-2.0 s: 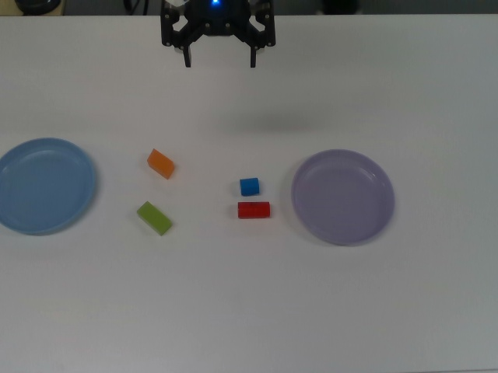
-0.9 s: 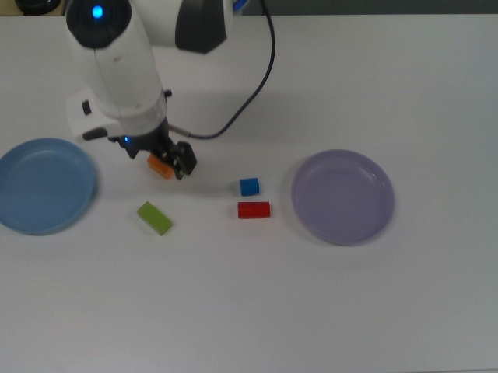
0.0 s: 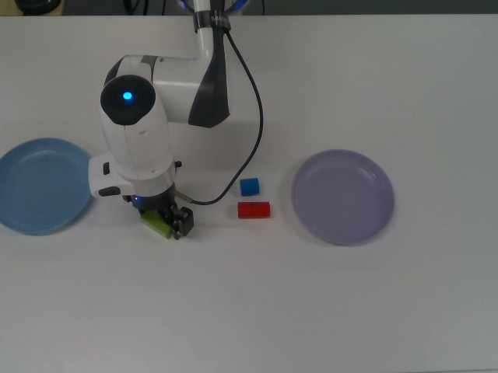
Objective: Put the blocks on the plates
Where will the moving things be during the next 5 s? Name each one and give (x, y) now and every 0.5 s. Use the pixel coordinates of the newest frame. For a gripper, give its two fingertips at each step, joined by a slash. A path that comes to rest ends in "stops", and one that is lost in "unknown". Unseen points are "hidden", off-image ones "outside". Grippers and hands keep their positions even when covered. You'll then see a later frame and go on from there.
green block: (157, 223) (131, 221) (34, 185) (46, 186) (50, 186) stops
orange block: hidden (160, 164) (160, 164) (160, 164) (160, 164) (160, 164) (158, 161) (159, 162) (160, 159) (155, 159) (118, 168)
gripper: (148, 215)/(180, 235) (122, 215)/(147, 232) (30, 181)/(57, 195) (40, 182)/(65, 195) (32, 169)/(71, 188) (99, 150)/(137, 171) (132, 159)/(164, 177) (146, 161)/(177, 179) (146, 152)/(187, 160) (146, 153)/(168, 156) (116, 162)/(131, 166)

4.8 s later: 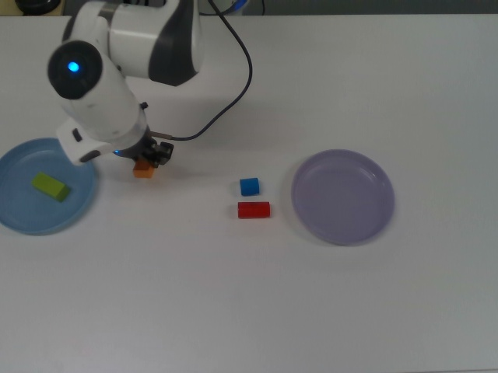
orange block: (145, 165) (83, 172) (47, 175) (52, 172) (63, 169) stops
red block: (254, 210) (254, 210) (254, 210) (254, 210) (254, 210) (254, 210) (254, 210) (254, 210) (254, 210) (255, 208) (288, 198)
gripper: (142, 160)/(157, 163) (68, 154)/(83, 159) (48, 171)/(62, 177) (38, 166)/(68, 179) (104, 181)/(148, 192) (194, 193)/(241, 194) (220, 205)/(265, 203) (223, 207)/(268, 204) (232, 210)/(276, 206) (240, 215)/(271, 212) (261, 205)/(294, 201)

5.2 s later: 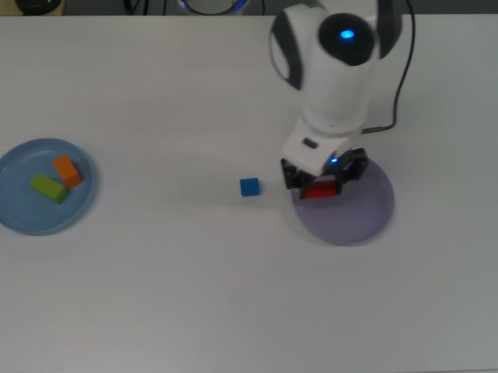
red block: (320, 190) (335, 190) stops
blue cube: (249, 186) (249, 186) (249, 186) (249, 186) (249, 186) (257, 186) (275, 186) (330, 194) (319, 206) stops
gripper: (300, 196)/(333, 192) (321, 195)/(352, 192) (313, 190)/(356, 187) (255, 186)/(300, 185) (224, 186)/(267, 181) (234, 186)/(255, 183) (254, 187)/(272, 184) (323, 188)/(342, 186) (320, 199)/(352, 196) (276, 171)/(326, 172) (200, 72)/(255, 79)

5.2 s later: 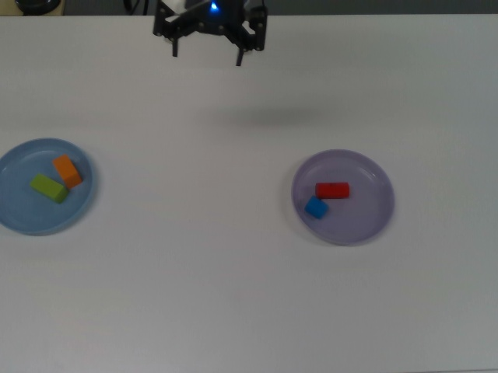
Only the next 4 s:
gripper: (181, 53)/(238, 62) (168, 56)/(225, 64) (163, 52)/(220, 57) (160, 51)/(218, 56) (155, 55)/(215, 51) stops

